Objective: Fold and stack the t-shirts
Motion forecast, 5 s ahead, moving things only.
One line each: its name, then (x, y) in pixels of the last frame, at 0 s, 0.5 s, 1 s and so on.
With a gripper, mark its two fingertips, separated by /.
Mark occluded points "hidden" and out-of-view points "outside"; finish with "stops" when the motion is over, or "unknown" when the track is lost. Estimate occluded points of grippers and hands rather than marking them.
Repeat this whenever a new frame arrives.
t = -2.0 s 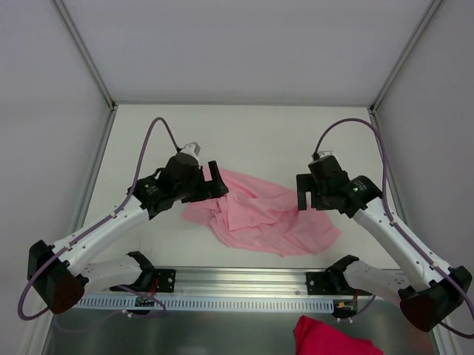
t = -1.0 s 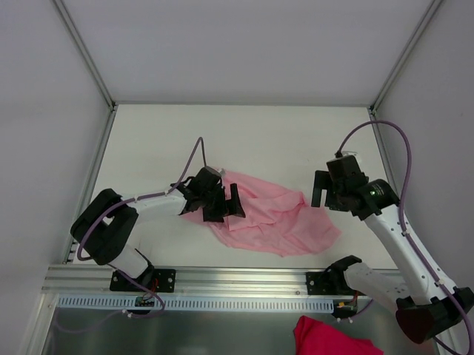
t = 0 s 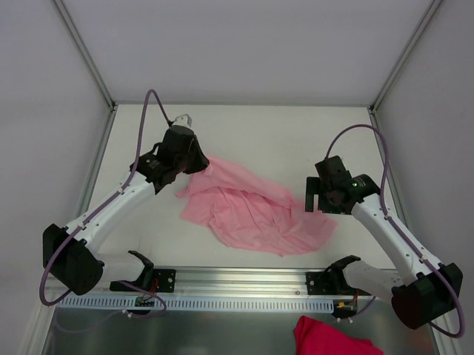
pink t-shirt: (255, 209) (232, 200) (233, 202) (234, 203) (234, 203) (235, 203) (236, 197) (243, 171) (256, 160) (257, 182) (251, 204)
robot's left gripper: (207, 162)/(208, 161) (188, 150)/(189, 149) (186, 158)/(187, 158) (185, 160)/(186, 160) (183, 163)/(184, 163) (182, 164)/(182, 164) (185, 164)/(185, 164) (195, 103)/(195, 103) (180, 107)/(181, 107) (200, 203)/(201, 203) (191, 220)/(192, 220)
robot's right gripper: (312, 208)/(340, 210) (306, 206)/(333, 208) (294, 199)/(317, 201) (299, 193)/(320, 194) (303, 197)/(322, 199) (312, 203)/(319, 204) (313, 185)/(313, 185) (327, 105)/(327, 105) (350, 105)/(350, 105) (313, 137)/(313, 137) (288, 200)/(288, 200)

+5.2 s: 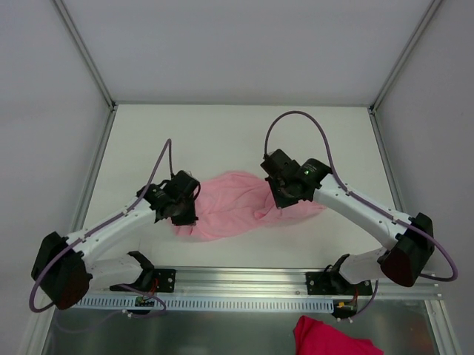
pink t-shirt: (248, 206) (244, 206) (241, 206) (241, 206) (241, 206) (241, 206) (241, 204) (242, 195) (253, 181) (260, 164) (258, 167)
robot's left gripper: (194, 222)/(195, 222) (188, 208)/(213, 207) (178, 219)/(201, 215) (180, 232)/(197, 229) (184, 231)/(199, 228) (187, 233)/(195, 232) (191, 232)/(192, 232) (203, 169)/(204, 169) (182, 154)/(183, 154) (173, 118)/(174, 118) (190, 146)/(191, 145)
robot's right gripper: (281, 204)/(281, 204) (277, 211)/(277, 211) (277, 212)/(277, 212) (276, 213)/(276, 213) (276, 213)/(276, 213) (277, 212)/(277, 212) (278, 212)/(278, 212) (299, 172)/(299, 172) (348, 142)/(348, 142) (364, 99)/(364, 99) (346, 123)/(346, 123)

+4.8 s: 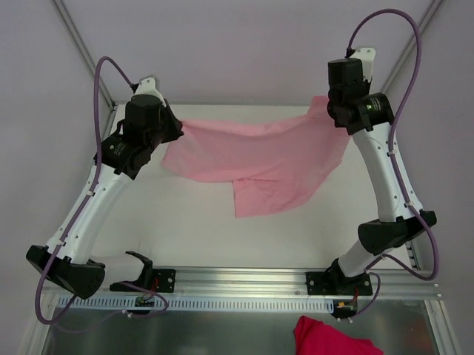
pink t-shirt: (261, 155) (250, 192) (241, 202) (241, 203) (241, 203) (239, 204) (238, 205) (236, 205) (239, 201) (242, 179) (253, 149)
robot's left gripper: (180, 123)/(181, 123) (192, 193)/(192, 192) (186, 234)/(209, 230) (182, 231)/(202, 227) (178, 231)/(197, 225) (184, 227)/(200, 221) (187, 230)/(198, 226) (192, 228)/(194, 227) (199, 203)/(200, 203) (186, 145)/(187, 145) (188, 96)/(188, 96)
robot's right gripper: (359, 103)/(359, 103) (312, 187)/(312, 187) (309, 185)/(309, 185) (307, 186)/(307, 186) (308, 189)/(308, 189) (308, 194)/(308, 194) (307, 197)/(307, 197) (301, 203)/(301, 203) (295, 203)/(295, 203) (302, 130)/(302, 130) (347, 83)/(347, 83)

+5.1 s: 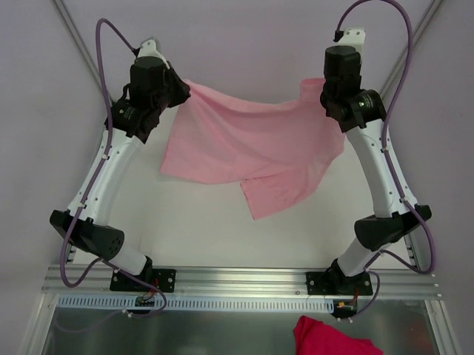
pink t-shirt: (256, 143) (270, 146) (246, 183) (280, 198) (259, 203) (256, 211) (252, 215) (251, 210) (250, 201) (249, 192) (247, 188)
robot's left gripper: (188, 88)/(188, 87) (184, 121)/(185, 121) (168, 134)/(169, 134) (160, 143)/(160, 143) (168, 147)/(168, 147) (187, 160)/(187, 160) (194, 170)/(195, 170) (192, 162)/(193, 162) (201, 129)/(201, 129) (195, 124)/(195, 124) (189, 122)/(189, 122)
robot's right gripper: (348, 81)/(348, 81) (369, 95)/(369, 95) (375, 145)/(375, 145) (439, 141)/(439, 141) (390, 135)/(390, 135) (352, 152)/(352, 152) (314, 165)/(314, 165) (295, 140)/(295, 140) (308, 122)/(308, 122) (309, 121)/(309, 121) (315, 116)/(315, 116)

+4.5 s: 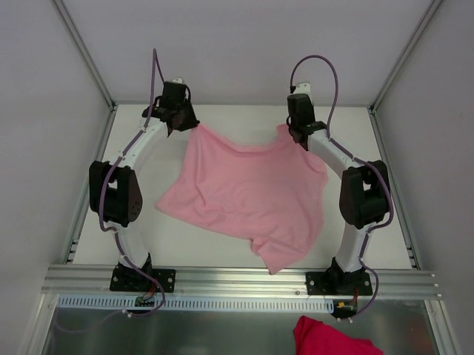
pink t-shirt: (249, 192) (247, 188) (245, 184) (246, 185) (246, 185) (246, 185) (246, 185) (246, 185) (244, 185) (237, 187) (235, 187)
robot's left gripper: (195, 124)/(196, 124) (189, 122)/(189, 122) (186, 119)/(187, 119) (174, 126)/(196, 118) (188, 148)/(211, 140) (192, 175)/(214, 167) (192, 173)/(215, 165) (218, 138)/(238, 131) (211, 149)/(230, 141) (185, 163)/(205, 152) (177, 170)/(197, 159)
robot's right gripper: (309, 121)/(309, 121) (315, 116)/(315, 116) (319, 117)/(319, 117) (310, 117)/(331, 112) (316, 105)/(316, 105) (299, 180)/(299, 180) (308, 184)/(308, 184) (310, 199)/(310, 199) (316, 198)/(316, 198) (326, 192)/(326, 192) (323, 198)/(323, 198)

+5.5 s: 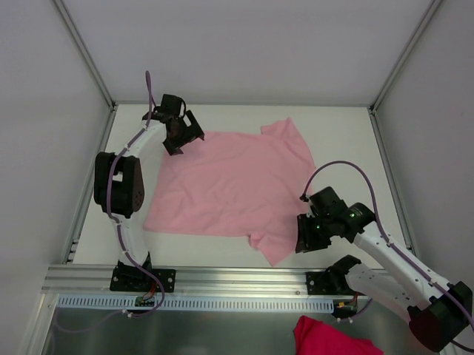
pink t-shirt: (234, 188) (234, 188) (234, 188) (234, 188) (234, 188) (233, 186) (233, 187) (237, 192) (240, 196) stops
robot's left gripper: (182, 152)/(202, 139) (183, 151)/(203, 138) (181, 145)/(201, 132) (180, 148)/(201, 135) (179, 148)/(200, 135) (179, 148)/(200, 136) (178, 148)/(199, 136) (177, 144)/(198, 132) (177, 144)/(198, 132) (196, 142)/(214, 131) (216, 158)/(232, 147)
robot's right gripper: (297, 251)/(303, 250) (288, 254)/(300, 253) (283, 256)/(295, 255) (283, 257)/(294, 255) (287, 251)/(288, 251) (283, 240)/(283, 240) (285, 241)/(285, 241) (300, 254)/(300, 254) (299, 266)/(321, 260) (300, 243)/(300, 243) (299, 232)/(299, 232)

